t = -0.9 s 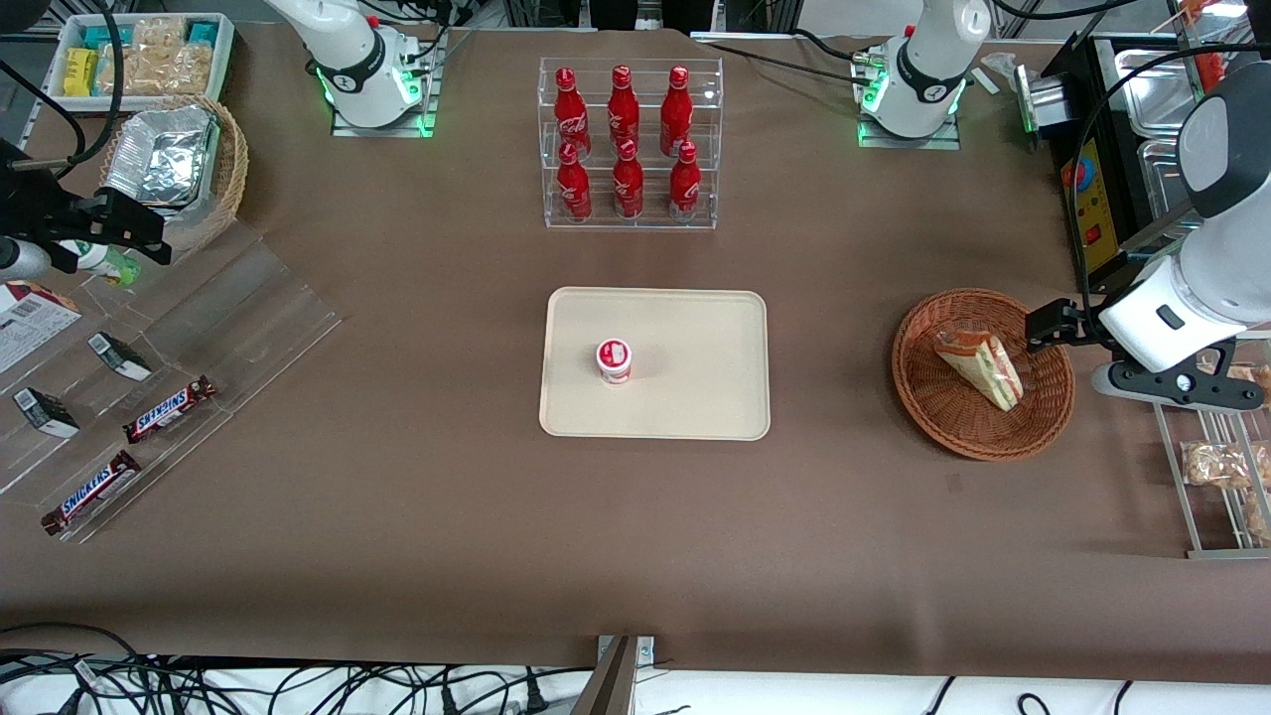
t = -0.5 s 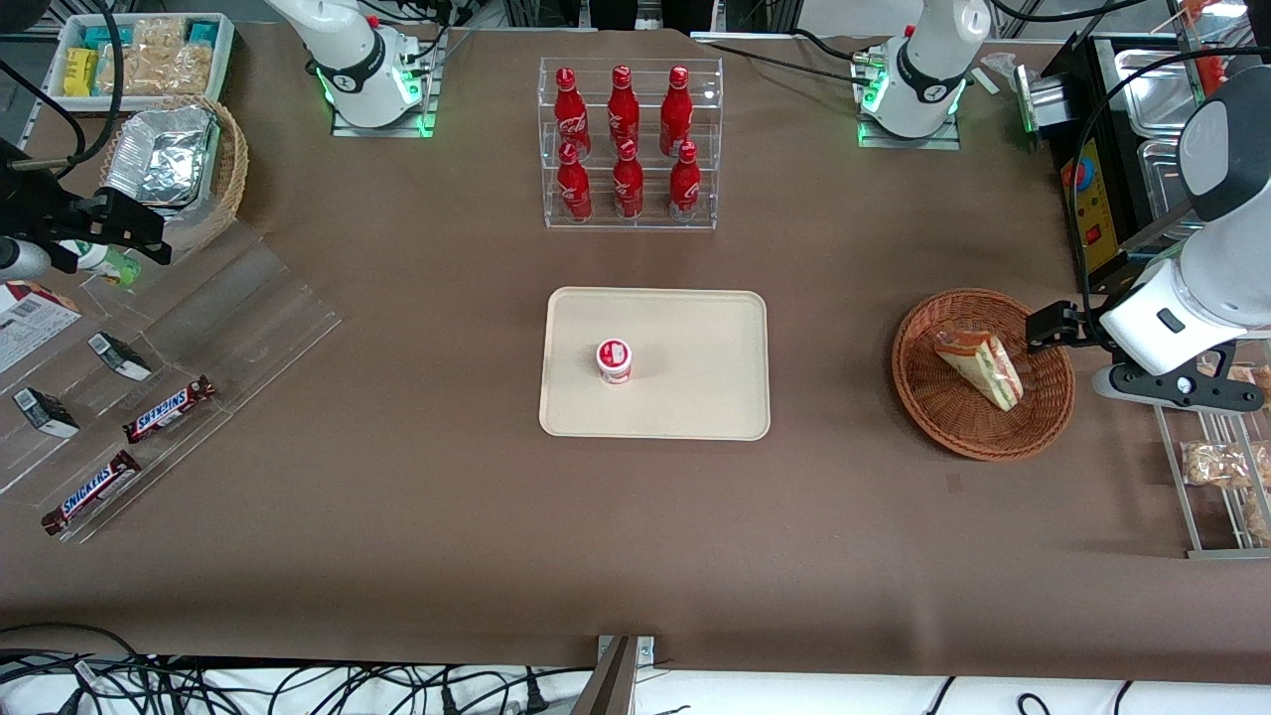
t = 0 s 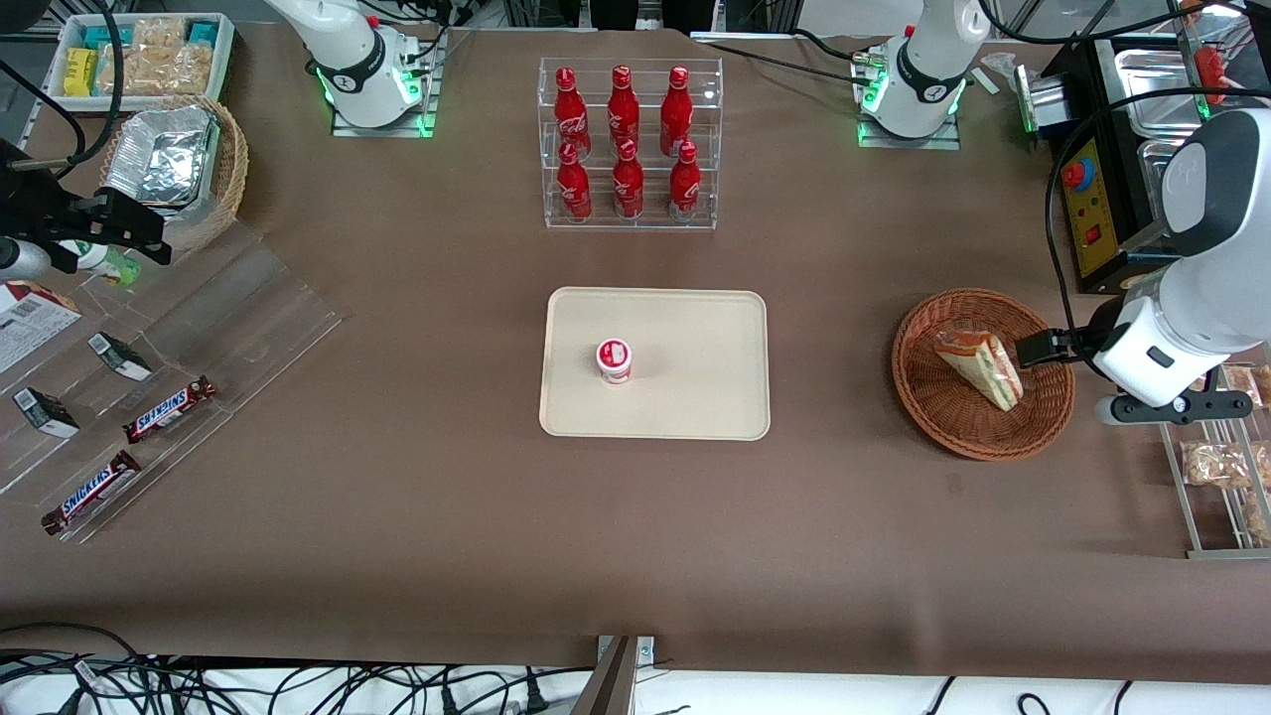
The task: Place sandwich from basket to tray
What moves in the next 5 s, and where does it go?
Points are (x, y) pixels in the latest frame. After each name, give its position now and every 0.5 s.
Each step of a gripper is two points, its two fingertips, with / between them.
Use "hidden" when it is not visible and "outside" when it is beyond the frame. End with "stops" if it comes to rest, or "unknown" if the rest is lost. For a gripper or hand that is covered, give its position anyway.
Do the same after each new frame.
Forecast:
wrapped triangular sandwich: (981, 367) (981, 367) (981, 367) (981, 367) (982, 364) (983, 361) (965, 353) (914, 343) (825, 337) (744, 333) (716, 343)
gripper: (1024, 361)/(1098, 357) (1024, 372)/(1086, 344) (995, 386)/(1042, 350) (981, 379)/(1019, 342) (968, 375)/(1005, 340) (975, 365)/(991, 351) (981, 347)/(997, 335) (908, 332)/(929, 324) (801, 317)/(822, 315) (734, 310)/(755, 310) (702, 326)/(721, 326)

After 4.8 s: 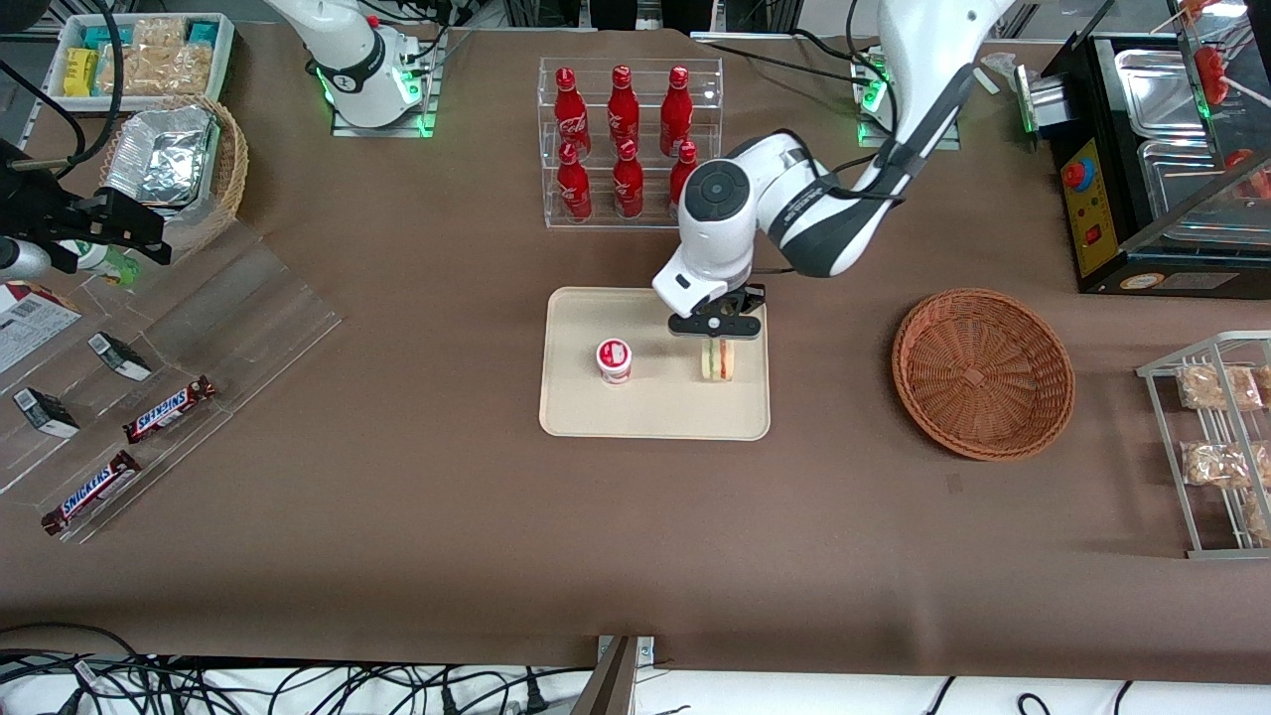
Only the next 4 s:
gripper: (707, 318)/(727, 319) (699, 336)/(718, 336) (694, 338)/(714, 338) (697, 341)/(717, 341) (696, 341)/(721, 340) (702, 355)/(756, 352) (751, 381)/(809, 371) (795, 382)/(859, 372) (867, 373)/(938, 371)

